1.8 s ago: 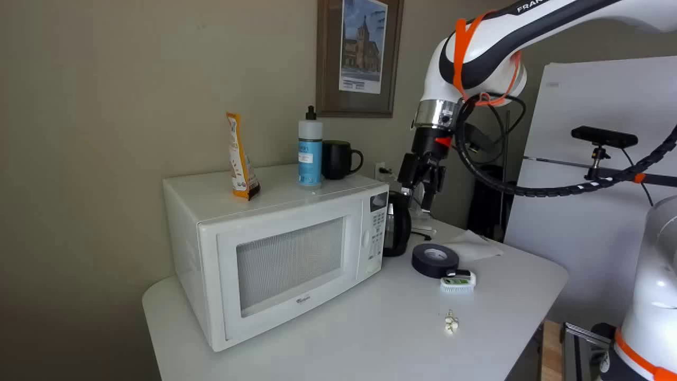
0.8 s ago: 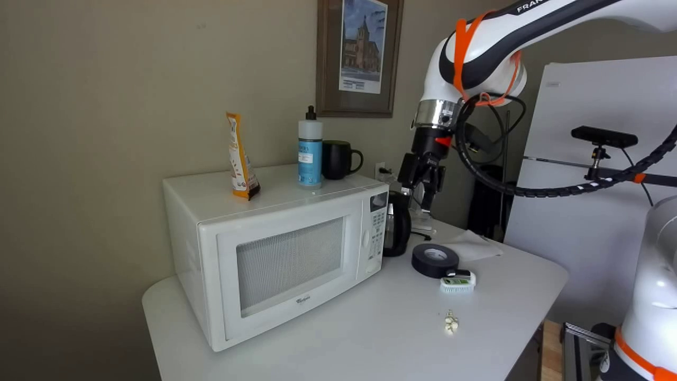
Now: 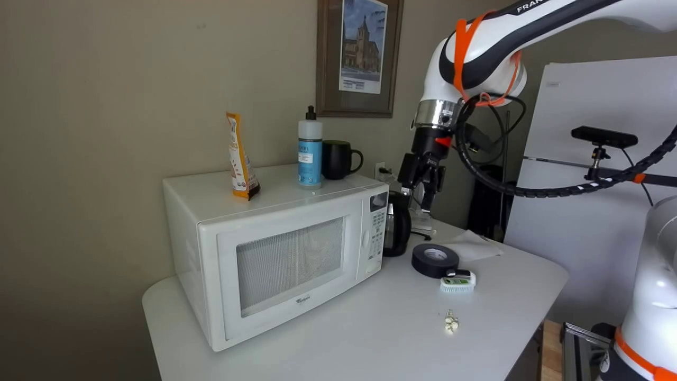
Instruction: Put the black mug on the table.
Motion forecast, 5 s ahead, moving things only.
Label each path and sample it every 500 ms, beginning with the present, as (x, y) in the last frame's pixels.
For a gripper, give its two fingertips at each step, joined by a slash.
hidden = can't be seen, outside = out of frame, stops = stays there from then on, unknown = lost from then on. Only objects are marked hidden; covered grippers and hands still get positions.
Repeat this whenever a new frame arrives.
gripper: (425, 210)/(406, 209) (425, 210)/(406, 208) (423, 192)/(400, 188) (444, 181)/(417, 178) (438, 182)/(414, 175) (433, 183)/(410, 175) (436, 191)/(413, 185) (441, 176)/(423, 174) (429, 137)/(418, 138) (428, 137)/(417, 138) (406, 135)/(400, 135)

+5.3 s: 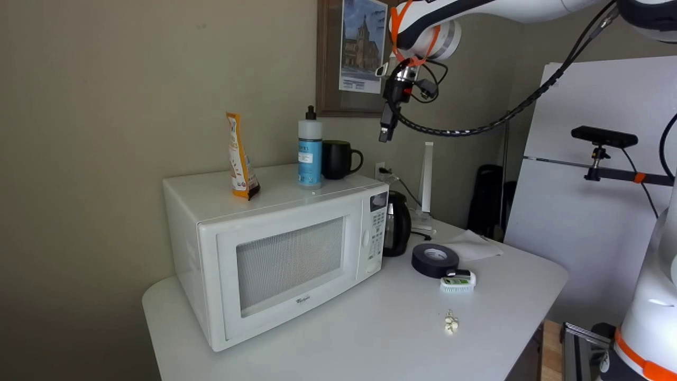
black mug: (338, 160) (338, 160) (338, 160) (338, 160) (337, 160) (335, 159) (334, 158) (339, 156) (349, 152) (372, 142) (391, 169)
gripper: (388, 141)/(383, 143) (370, 146)/(369, 149) (362, 148)/(361, 151) (359, 152)/(358, 154) (355, 154)/(355, 156) (352, 154)/(351, 155) (353, 151)/(352, 152) (358, 147)/(358, 148) (365, 142)/(364, 143) (391, 134)/(392, 135) (410, 156)/(413, 156)

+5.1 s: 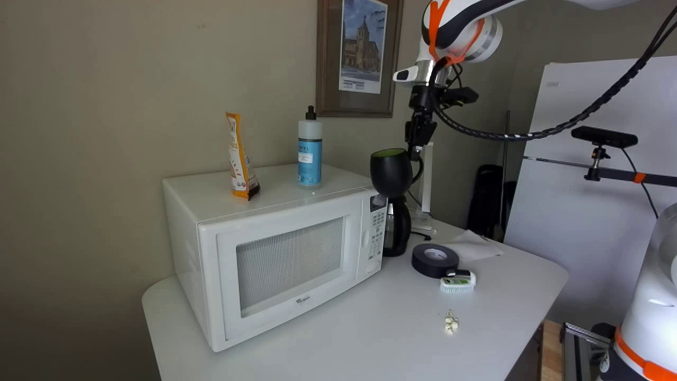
black mug: (394, 173) (403, 209) (402, 227) (389, 246) (361, 301) (345, 347) (335, 371) (314, 369) (306, 370) (315, 377) (320, 380)
gripper: (411, 160)/(414, 161) (417, 192)/(423, 193) (417, 204)/(423, 206) (404, 225)/(410, 227) (372, 276)/(379, 280) (360, 322)/(370, 326) (344, 340)/(355, 344) (322, 339)/(332, 344) (321, 344)/(331, 349) (333, 362)/(344, 367) (331, 379)/outside

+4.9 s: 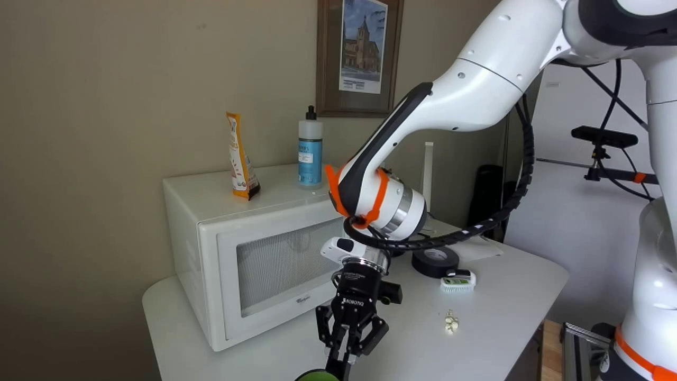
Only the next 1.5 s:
gripper: (332, 378)/outside (331, 379)/outside (328, 380)/outside (318, 371)/(345, 377)

